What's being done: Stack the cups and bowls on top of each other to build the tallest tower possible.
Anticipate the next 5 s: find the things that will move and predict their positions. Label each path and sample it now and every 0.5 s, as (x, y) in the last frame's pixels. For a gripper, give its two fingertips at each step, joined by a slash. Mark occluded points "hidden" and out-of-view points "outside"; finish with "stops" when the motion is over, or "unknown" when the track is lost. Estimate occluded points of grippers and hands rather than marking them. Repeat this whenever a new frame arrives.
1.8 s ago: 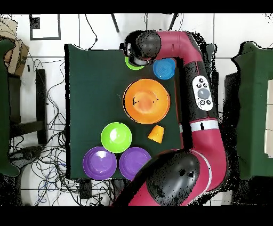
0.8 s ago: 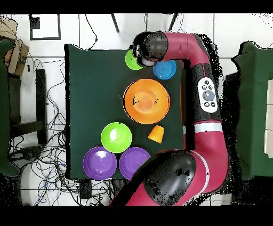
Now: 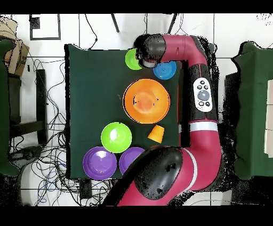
small blue bowl: (165, 68) (165, 68) (165, 68) (165, 68) (165, 67) (167, 64) (168, 61) (170, 56) (172, 49) (172, 48) (171, 60)
gripper: (145, 55)/(154, 56) (147, 57)/(155, 59) (149, 59)/(157, 60) (151, 59)/(158, 60) (152, 57)/(159, 59) (158, 56)/(158, 56) (159, 54)/(159, 54) (159, 49)/(159, 49) (163, 39)/(163, 39) (163, 36)/(163, 36) (159, 51)/(159, 51)

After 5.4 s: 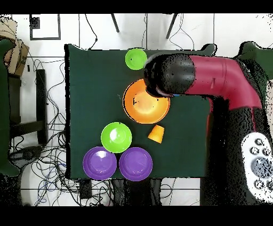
small blue bowl: (174, 80) (182, 92) (181, 98) (176, 101) (171, 100) (166, 99) (163, 100) (160, 101) (157, 102) (155, 103) (154, 103)
gripper: (165, 71)/(165, 71) (176, 88)/(176, 88) (170, 91)/(170, 91) (163, 94)/(163, 94) (158, 93)/(158, 93) (154, 93)/(154, 93) (151, 94)/(151, 94) (150, 95)/(150, 95) (146, 96)/(146, 96) (145, 97)/(145, 97) (147, 98)/(147, 98)

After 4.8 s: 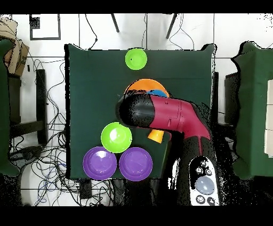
small blue bowl: (156, 103) (151, 104) (143, 106) (132, 108) (126, 110) (121, 112) (117, 114) (113, 114) (108, 118) (109, 126) (116, 130)
gripper: (146, 97)/(146, 97) (144, 99)/(144, 99) (132, 99)/(132, 99) (123, 99)/(123, 99) (119, 100)/(119, 100) (113, 103)/(113, 103) (110, 104)/(110, 104) (107, 104)/(107, 104) (101, 106)/(101, 106) (102, 115)/(102, 115) (110, 119)/(110, 119)

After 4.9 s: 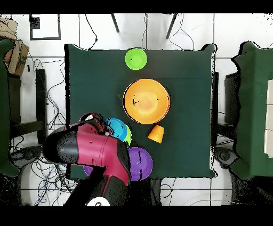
small blue bowl: (114, 130) (121, 129) (123, 130) (120, 133) stops
gripper: (108, 119)/(108, 119) (116, 118)/(116, 118) (118, 120)/(118, 120) (115, 122)/(115, 122) stops

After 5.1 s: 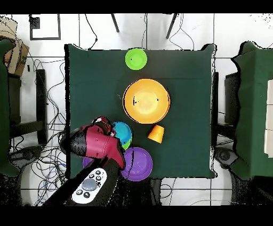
gripper: (113, 121)/(114, 123) (111, 119)/(116, 126) (111, 119)/(116, 126) (113, 118)/(118, 125) (119, 112)/(124, 118) (118, 111)/(122, 118) (112, 112)/(117, 118) (109, 110)/(114, 117) (108, 110)/(113, 116) (107, 113)/(112, 120) (114, 115)/(118, 122)

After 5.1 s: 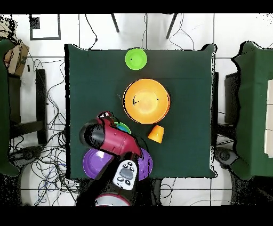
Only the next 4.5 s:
small blue bowl: (116, 136) (116, 136) (116, 136) (116, 136) (116, 136) (117, 136) (117, 136) (117, 138) (112, 139) (111, 139)
medium green bowl: (116, 137) (116, 137) (116, 137) (116, 137) (116, 137) (118, 139) (118, 139) (118, 140) (113, 142) (112, 142)
gripper: (113, 115)/(117, 122) (116, 116)/(120, 123) (115, 119)/(119, 126) (115, 121)/(118, 128) (115, 121)/(119, 128) (116, 124)/(117, 124) (115, 124)/(116, 125) (113, 126)/(114, 127) (107, 128)/(107, 128) (105, 128)/(105, 128)

